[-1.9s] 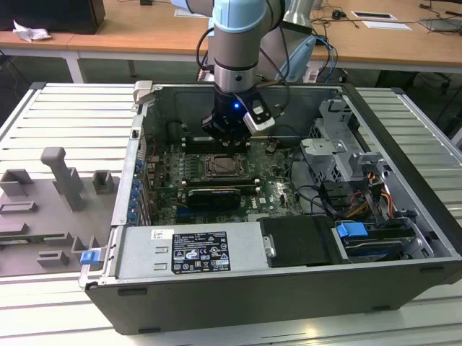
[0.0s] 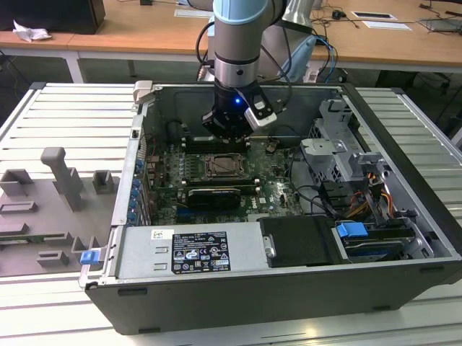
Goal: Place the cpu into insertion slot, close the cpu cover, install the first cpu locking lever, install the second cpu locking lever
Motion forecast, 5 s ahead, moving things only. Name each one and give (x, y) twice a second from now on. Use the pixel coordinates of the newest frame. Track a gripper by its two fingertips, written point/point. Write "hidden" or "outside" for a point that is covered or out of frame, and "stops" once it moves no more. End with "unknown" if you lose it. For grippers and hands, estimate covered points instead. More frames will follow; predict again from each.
gripper: (231, 152)/(231, 152) (232, 153)/(231, 153) (232, 155)/(232, 155) (232, 154)/(232, 154) (233, 147)/(233, 147) (234, 153)/(234, 153) (234, 161)/(234, 161) (235, 169)/(235, 169) (232, 171)/(232, 171) (220, 172)/(220, 172) (219, 174)/(219, 174)

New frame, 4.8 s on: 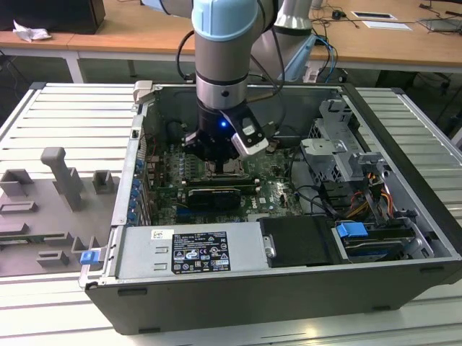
gripper: (220, 174)/(219, 174) (219, 174)/(218, 174) (218, 174)/(217, 174) (213, 174)/(213, 174) (209, 177)/(209, 177) stops

